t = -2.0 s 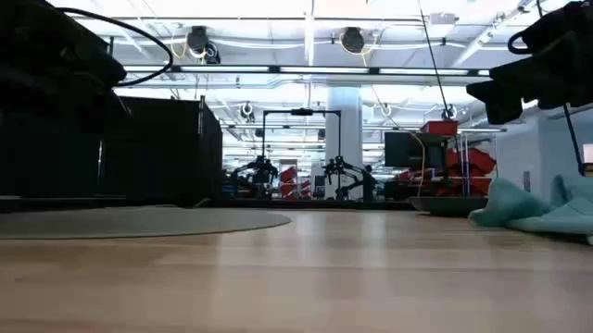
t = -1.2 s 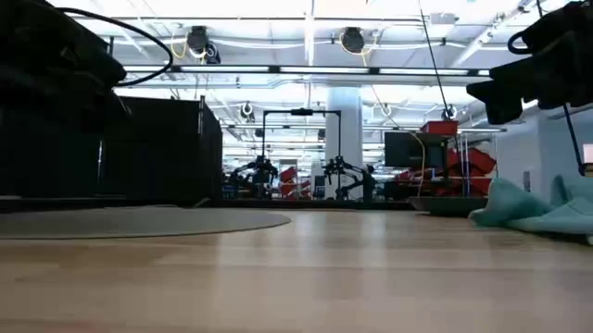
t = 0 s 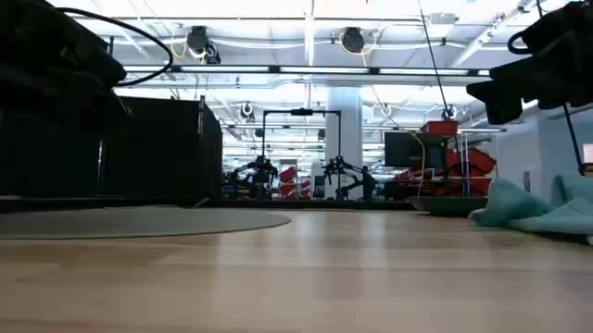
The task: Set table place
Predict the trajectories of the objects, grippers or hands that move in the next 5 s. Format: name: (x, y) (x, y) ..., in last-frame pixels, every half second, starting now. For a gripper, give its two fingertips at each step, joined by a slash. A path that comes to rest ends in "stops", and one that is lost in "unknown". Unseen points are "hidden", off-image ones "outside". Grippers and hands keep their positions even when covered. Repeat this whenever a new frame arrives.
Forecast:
round grey placemat: (130, 222) (130, 222) (130, 222) (130, 222) (130, 222) (130, 222) (130, 222) (130, 222) (130, 222) (134, 223) (171, 241)
left gripper: (132, 117)/(122, 120) (132, 117)/(124, 121) (149, 132)/(140, 135) (168, 57)/(165, 51) (161, 51)/(156, 47) (146, 67)/(140, 68) (137, 88)/(128, 93) (130, 130)/(119, 132) (124, 192)/(116, 194) (136, 209)/(129, 210) (173, 214)/(166, 216)
right gripper: (466, 89)/(489, 71) (466, 89)/(489, 71) (465, 86)/(488, 68) (477, 17)/(494, 13) (448, 5)/(460, 0) (409, 10)/(414, 0) (375, 31)/(372, 13) (360, 55)/(357, 36) (357, 56)/(354, 37) stops

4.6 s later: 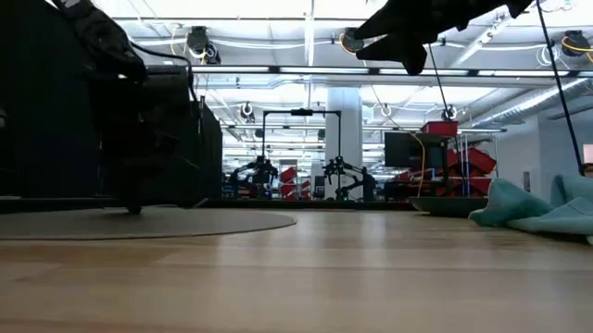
round grey placemat: (134, 223) (181, 246) (227, 268) (277, 275) (293, 277) stops
left gripper: (138, 212)/(132, 213) (181, 215)/(174, 216) (224, 217)/(217, 220) (253, 218)/(246, 221) (275, 192)/(268, 196) (287, 134)/(280, 140) (275, 113)/(268, 118) (283, 111)/(275, 118) (287, 114)/(279, 120) (288, 112)/(279, 119) (297, 103)/(289, 111)
right gripper: (356, 56)/(352, 36) (359, 60)/(356, 39) (361, 64)/(360, 43) (377, 65)/(378, 43) (394, 64)/(392, 44) (414, 89)/(408, 76) (452, 129)/(445, 126) (490, 154)/(484, 151) (514, 175)/(509, 172) (532, 183)/(528, 181) (541, 194)/(536, 191)

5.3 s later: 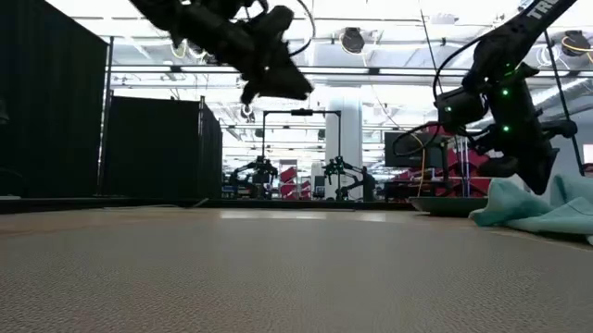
dark green plate: (459, 206) (459, 206) (459, 206) (459, 206) (456, 206) (448, 206) (441, 206) (432, 206) stops
left gripper: (312, 89)/(305, 99) (380, 126)/(371, 134) (415, 157)/(404, 162) (410, 174)/(395, 177) (408, 173)/(393, 177) (392, 157)/(380, 160) (376, 141)/(367, 143) (372, 142)/(362, 146) (382, 151)/(372, 156) (397, 176)/(378, 184) (386, 181)/(370, 190)
right gripper: (542, 194)/(537, 191) (525, 174)/(520, 171) (513, 155)/(507, 152) (512, 153)/(507, 150) (516, 171)/(510, 168) (510, 186)/(504, 183) (504, 201)/(498, 198) (513, 183)/(508, 179) (450, 76)/(447, 72) (460, 80)/(461, 68) (461, 86)/(466, 65)

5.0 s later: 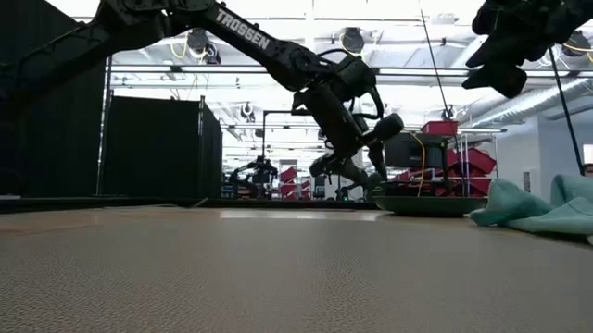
dark green plate: (432, 206) (432, 206) (430, 206) (433, 203) (455, 166) (410, 141) (337, 100) (327, 11) (317, 32) (303, 109) (292, 185)
left gripper: (386, 181)/(370, 190) (389, 191)/(372, 200) (389, 196)/(373, 204) (388, 198)/(376, 206) (401, 168)/(394, 176) (360, 130)/(354, 140) (306, 102)/(300, 114) outside outside outside (217, 128)/(208, 144)
right gripper: (461, 86)/(466, 65) (461, 86)/(466, 65) (462, 87)/(467, 65) (464, 89)/(469, 68) (468, 90)/(472, 69) (477, 72)/(484, 50) (488, 67)/(496, 41) (487, 66)/(494, 40) (482, 62)/(489, 36) (475, 60)/(482, 33) (469, 59)/(477, 31)

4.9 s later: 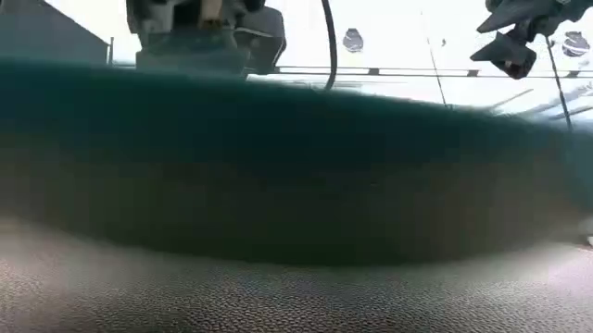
dark green plate: (292, 171) (293, 238) (291, 248) stops
left gripper: (213, 116)/(204, 131) (235, 177)/(225, 195) (247, 190)/(232, 205) (269, 170)/(250, 185) (351, 67)/(338, 90) (413, 17)/(398, 44) outside outside outside (440, 1)/(431, 10) (441, 4)/(425, 23)
right gripper: (470, 58)/(477, 31) (468, 60)/(475, 31) (468, 60)/(474, 31) (472, 64)/(479, 35) (500, 89)/(508, 62) (495, 100)/(500, 70) (497, 114)/(496, 88) (517, 130)/(517, 99) (545, 144)/(553, 114) (583, 168)/(591, 154) (591, 171)/(591, 162)

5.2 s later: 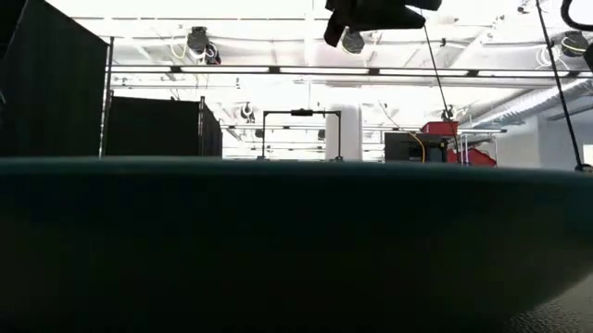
teal cloth napkin: hidden hidden hidden (565, 168) (550, 153) (532, 134) (527, 143) (522, 151) stops
left gripper: (441, 5)/(425, 23) (444, 0)/(430, 16) (445, 0)/(432, 11) (446, 0)/(434, 6) (474, 32)/(465, 39) (509, 71)/(504, 81) (493, 99)/(487, 108) (477, 127)/(470, 135) (470, 136)/(463, 145) (468, 139)/(462, 147) (474, 136)/(468, 145)
right gripper: outside outside outside (591, 96)/(591, 93) (561, 65)/(565, 63) (522, 25)/(529, 26) outside outside outside outside outside

